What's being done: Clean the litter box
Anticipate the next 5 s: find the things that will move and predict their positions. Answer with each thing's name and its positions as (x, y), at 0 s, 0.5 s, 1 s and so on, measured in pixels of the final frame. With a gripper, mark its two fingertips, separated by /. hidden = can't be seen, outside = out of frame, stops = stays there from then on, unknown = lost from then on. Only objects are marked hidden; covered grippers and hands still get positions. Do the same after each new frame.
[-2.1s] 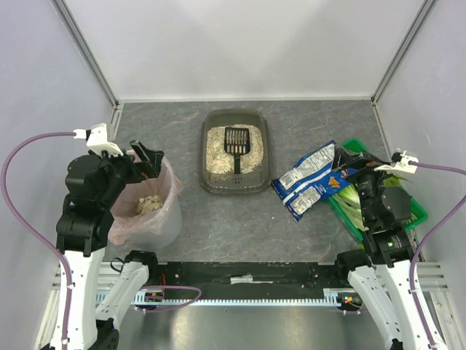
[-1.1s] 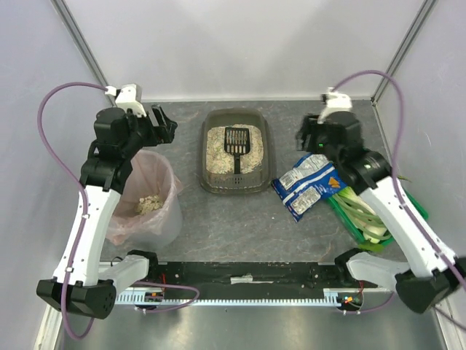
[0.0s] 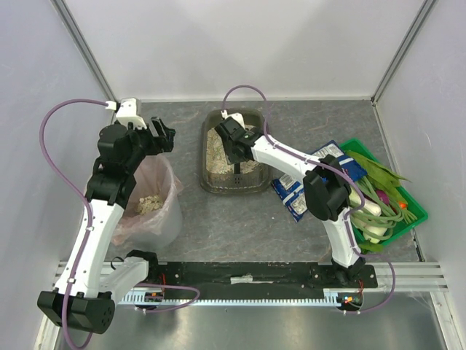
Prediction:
black slotted litter scoop: (237, 146) (237, 146) (237, 146) (237, 146) (237, 146) (238, 142) (239, 137) (240, 133) (237, 128) (238, 119) (244, 132)
robot's left gripper: (151, 131)/(173, 130) (151, 132)/(173, 130) (151, 132)/(173, 130) (151, 132)/(173, 131) (152, 132)/(174, 131) (153, 132)/(175, 131) (154, 132)/(176, 131) (156, 132)/(178, 132) (163, 132)/(184, 133) (179, 132)/(199, 136) (200, 113)/(218, 118)
robot's right gripper: (233, 160)/(244, 157) (237, 165)/(246, 162) (233, 167)/(242, 164) (233, 168)/(243, 165) (238, 168)/(249, 166) (238, 168)/(244, 166) (239, 165)/(244, 164) (242, 158)/(247, 156) (240, 154)/(245, 152) (242, 144)/(247, 143) (259, 167)/(264, 165)

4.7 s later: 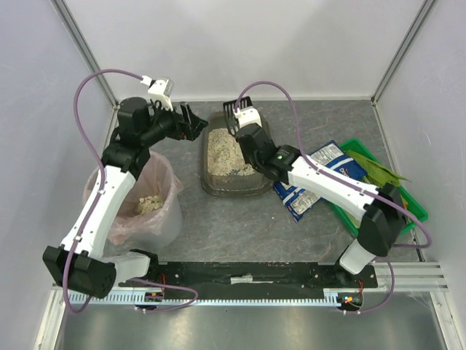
black slotted litter scoop: (241, 120) (247, 145) (243, 155) (239, 155) (241, 155) (241, 152) (239, 149) (239, 148) (239, 148) (252, 141) (254, 140)
robot's left gripper: (188, 118)/(207, 122) (220, 128)/(237, 133) (226, 137)/(241, 142) (236, 145)/(236, 146) (236, 147)/(236, 147) (236, 146)/(236, 146) (231, 140)/(231, 140) (231, 141)/(231, 141) (231, 141)/(231, 141) (221, 133)/(231, 130) (176, 108)/(199, 115)
robot's right gripper: (247, 149)/(253, 147) (263, 178)/(268, 175) (259, 186)/(264, 182) (257, 183)/(263, 179) (253, 178)/(276, 163) (257, 174)/(278, 157) (250, 173)/(265, 160) (250, 169)/(261, 161) (253, 165)/(260, 160) (275, 158)/(282, 156) (261, 147)/(268, 145)

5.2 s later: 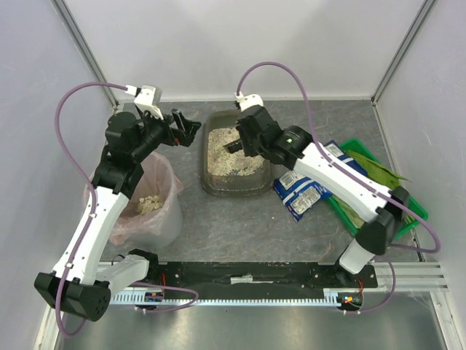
black slotted litter scoop: (242, 144) (241, 153) (244, 161) (244, 162) (242, 158) (242, 152) (241, 146) (240, 144) (238, 157) (244, 161) (247, 158)
robot's left gripper: (176, 117)/(199, 122) (171, 120)/(195, 124) (170, 120)/(194, 123) (170, 120)/(194, 123) (170, 120)/(194, 123) (171, 120)/(195, 123) (171, 120)/(195, 123) (172, 121)/(196, 124) (173, 120)/(196, 124) (176, 124)/(199, 128) (177, 129)/(199, 133)
robot's right gripper: (245, 145)/(251, 143) (243, 155)/(249, 153) (244, 163)/(250, 161) (241, 161)/(247, 160) (243, 163)/(249, 162) (245, 158)/(250, 158) (245, 159)/(251, 158) (246, 160)/(251, 159) (244, 168)/(250, 166) (252, 177)/(258, 175) (255, 175)/(261, 174)

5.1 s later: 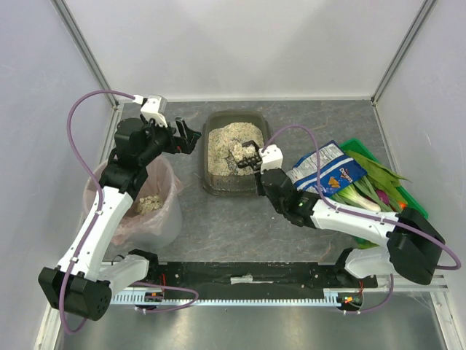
waste bin with pink liner: (142, 201) (142, 201) (142, 201) (142, 201) (142, 201) (142, 201) (142, 201) (142, 201) (140, 197) (138, 182) (148, 166)
robot's left gripper: (177, 129)/(199, 133) (176, 130)/(199, 134) (176, 130)/(199, 134) (178, 131)/(200, 135) (178, 131)/(200, 135) (178, 132)/(200, 135) (165, 130)/(188, 132) (151, 166)/(176, 165) (169, 179)/(184, 177) (174, 172)/(183, 171) (185, 150)/(192, 150)
robot's right gripper: (255, 175)/(261, 173) (255, 175)/(261, 174) (255, 174)/(261, 172) (255, 172)/(261, 170) (255, 172)/(261, 171) (255, 173)/(261, 171) (257, 164)/(263, 163) (254, 168)/(260, 167) (254, 173)/(259, 171) stops

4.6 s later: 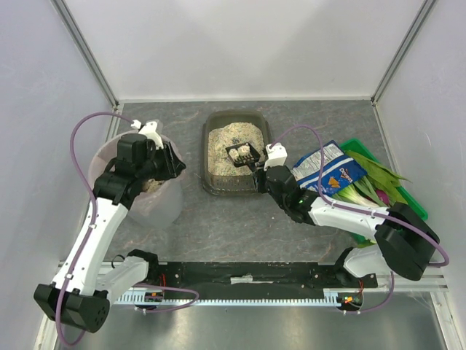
black slotted litter scoop: (245, 157) (245, 157) (246, 157) (249, 152) (246, 153) (245, 155) (250, 152) (253, 145) (232, 128) (209, 122) (192, 120)
waste bin with pink liner: (139, 178) (152, 160) (162, 147) stops
robot's left gripper: (177, 166)/(184, 166) (189, 143)/(196, 142) (191, 138)/(207, 136) (168, 129)/(192, 129) (155, 131)/(181, 130) (154, 130)/(179, 130) (150, 130)/(176, 128) (143, 130)/(170, 127) (130, 132)/(155, 125) stops
robot's right gripper: (253, 174)/(258, 173) (253, 174)/(258, 173) (253, 174)/(259, 173) (253, 170)/(259, 169) (255, 170)/(260, 168) (256, 172)/(261, 170) (261, 171)/(266, 169) (260, 170)/(266, 167) (250, 147)/(256, 142) (219, 146)/(224, 140) (208, 139)/(212, 133)

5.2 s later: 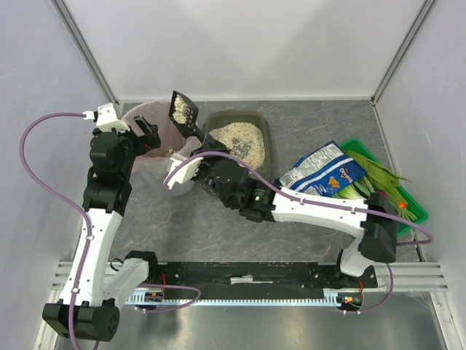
black slotted litter scoop: (187, 120) (178, 113) (178, 114) (214, 86) (242, 121) (236, 140) (237, 158) (231, 158) (224, 154) (222, 152) (226, 144)
robot's left gripper: (129, 133)/(154, 125) (128, 133)/(154, 125) (128, 133)/(153, 125) (130, 132)/(156, 126) (134, 131)/(160, 127) (137, 131)/(163, 128) (140, 132)/(166, 129) stops
robot's right gripper: (203, 141)/(205, 135) (193, 138)/(193, 134) (193, 140)/(193, 136) (221, 121)/(227, 115) (258, 133)/(264, 129) (244, 147)/(249, 143) (242, 163)/(247, 160) (237, 164)/(242, 161) (230, 163)/(236, 161) (231, 163)/(237, 161) (236, 160)/(242, 158)

